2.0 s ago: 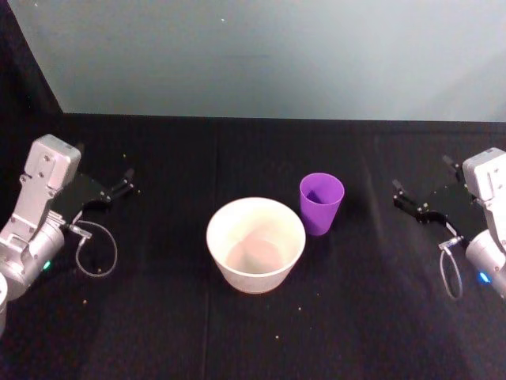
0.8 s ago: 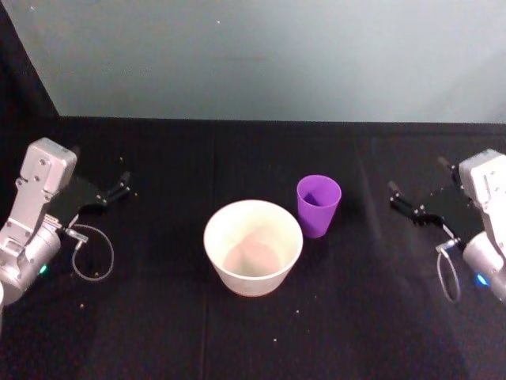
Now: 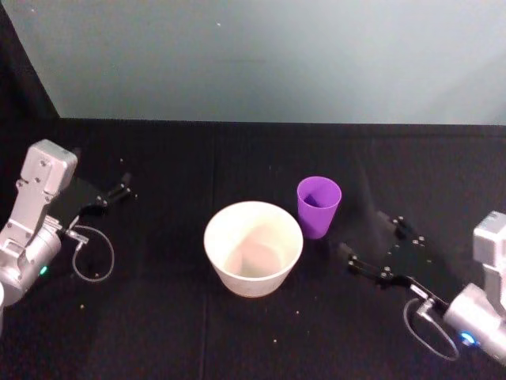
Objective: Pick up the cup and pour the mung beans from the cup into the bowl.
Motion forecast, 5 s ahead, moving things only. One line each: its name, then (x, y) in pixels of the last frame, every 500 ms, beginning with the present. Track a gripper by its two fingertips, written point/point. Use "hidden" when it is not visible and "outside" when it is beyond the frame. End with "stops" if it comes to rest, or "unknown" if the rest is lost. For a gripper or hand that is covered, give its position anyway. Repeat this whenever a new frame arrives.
purple plastic cup: (318, 207) (318, 206) (316, 204) (314, 203) (313, 201) (331, 194) (385, 192) (409, 188) (410, 182) stops
robot's right gripper: (343, 245)/(379, 213) (314, 230)/(348, 202) (295, 215)/(328, 189) (293, 211)/(326, 184) (295, 207)/(322, 186) (310, 198)/(335, 179) (364, 190)/(390, 172) (392, 185)/(420, 162) stops

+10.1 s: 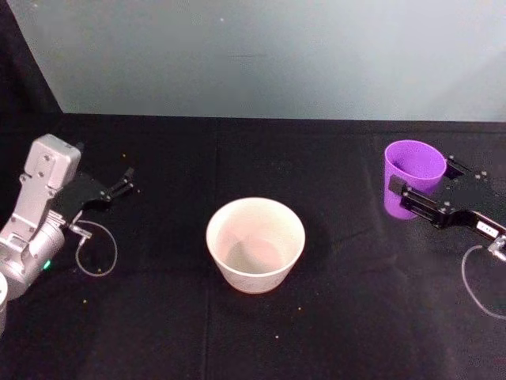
purple plastic cup: (412, 178) (412, 179) (406, 172) (377, 164) (328, 175) (318, 189) (312, 181) (309, 174) (305, 174) (303, 179) (302, 183)
mung beans: hidden hidden hidden hidden (335, 180) (327, 192) (314, 187) (298, 188) (278, 210) (259, 245) (252, 258)
robot's right gripper: (390, 182)/(418, 159) (390, 182)/(418, 159) (390, 181)/(418, 158) (357, 154)/(384, 131) (314, 188)/(336, 152) (310, 205)/(321, 165) (302, 199)/(305, 160) (298, 197)/(295, 163) (296, 197)/(289, 165) (295, 202)/(285, 172) (295, 204)/(283, 176)

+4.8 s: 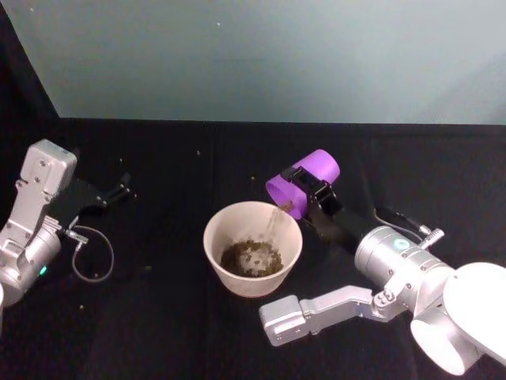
purple plastic cup: (303, 183) (302, 182) (302, 180) (304, 178) (306, 176) (314, 173) (339, 165) (352, 173) (355, 194) (349, 213) (343, 222)
robot's right gripper: (295, 204)/(284, 175) (295, 203)/(282, 177) (295, 200)/(279, 177) (297, 198)/(280, 179) (298, 196)/(280, 179) (303, 196)/(286, 177) (321, 185)/(330, 148) (334, 184)/(360, 152) (339, 196)/(364, 172) (335, 213)/(358, 193) (329, 223)/(350, 203)

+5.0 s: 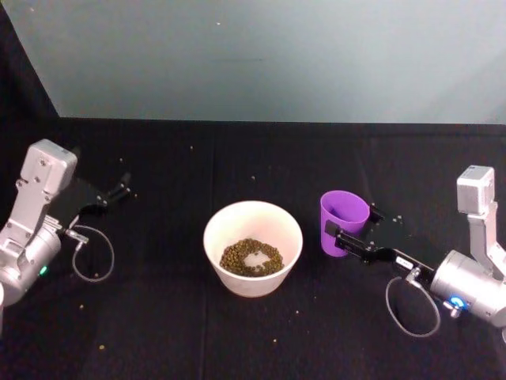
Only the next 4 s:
robot's right gripper: (329, 223)/(350, 203) (325, 226)/(347, 206) (323, 228)/(349, 203) (322, 230)/(352, 200) (341, 196)/(377, 165) (411, 153)/(467, 132) (432, 155)/(489, 142) stops

